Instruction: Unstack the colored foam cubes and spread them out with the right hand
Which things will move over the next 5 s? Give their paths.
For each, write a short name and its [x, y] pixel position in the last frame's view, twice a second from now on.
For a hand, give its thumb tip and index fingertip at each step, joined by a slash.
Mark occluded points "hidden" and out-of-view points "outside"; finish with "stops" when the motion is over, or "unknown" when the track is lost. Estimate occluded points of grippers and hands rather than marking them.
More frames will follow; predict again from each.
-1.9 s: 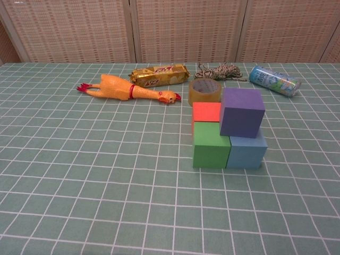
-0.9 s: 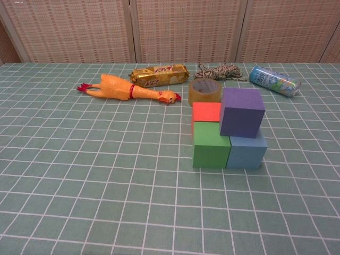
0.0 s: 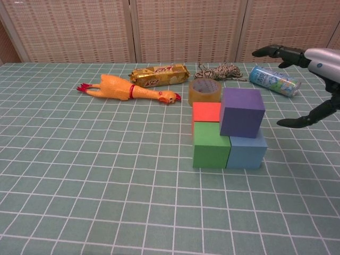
purple foam cube: [242, 112] [240, 110] [238, 110] [244, 107] [270, 94] hidden [338, 133] hidden hidden hidden hidden
blue foam cube: [246, 146] [245, 144] [245, 144] [245, 144] [245, 144] [245, 144] [245, 144] [245, 144] [245, 144] [237, 146] [232, 148]
green foam cube: [211, 145] [211, 145] [211, 145] [211, 145] [211, 145] [211, 145] [211, 145] [211, 145] [211, 145] [203, 148] [197, 151]
right robot hand: [277, 123]/[253, 54] [253, 118]/[233, 59] [242, 124]/[220, 67] [241, 121]/[223, 73] [263, 109]/[252, 72] outside outside [324, 164]/[291, 114] [294, 162]/[266, 116] [274, 172]/[244, 124] [269, 177]/[239, 128]

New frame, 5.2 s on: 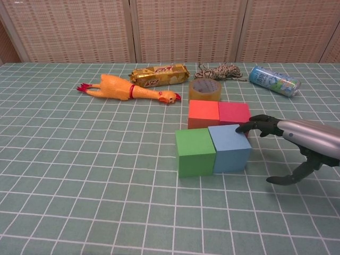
crimson foam cube: [234, 120] [237, 117] [239, 117] [239, 117] [249, 117] [290, 133] [324, 158] [313, 158] stops
right robot hand: [267, 180]/[236, 130] [273, 163]/[247, 115] [264, 142]/[243, 94] [245, 133]/[228, 92] [249, 130]/[236, 96] [295, 145]/[277, 112] [329, 158]/[298, 120] [300, 134]/[263, 78] [264, 122]/[219, 82] [234, 120]/[190, 88] [218, 126]/[178, 96]

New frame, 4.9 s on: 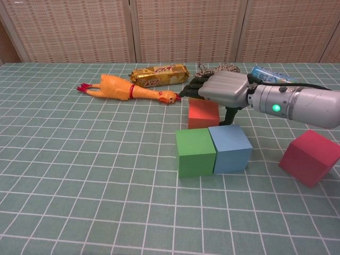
orange foam cube: [203, 118] [199, 117] [212, 113] [248, 104] [280, 115] [291, 122] stops
blue foam cube: [231, 149] [231, 149] [231, 149] [231, 149] [231, 149] [231, 149] [231, 149] [227, 150] [223, 147] [249, 115] [246, 124]
green foam cube: [195, 152] [195, 152] [195, 152] [195, 152] [195, 152] [195, 152] [195, 152] [193, 153] [186, 157] stops
right robot hand: [218, 125]/[178, 96] [217, 128]/[177, 100] [229, 124]/[194, 99] [259, 115]/[233, 87] [296, 116]/[266, 81] [291, 130]/[256, 88] [272, 151]/[236, 104] [245, 177]/[211, 127] [237, 164]/[214, 123] [259, 131]/[242, 93] [261, 128]/[234, 79]

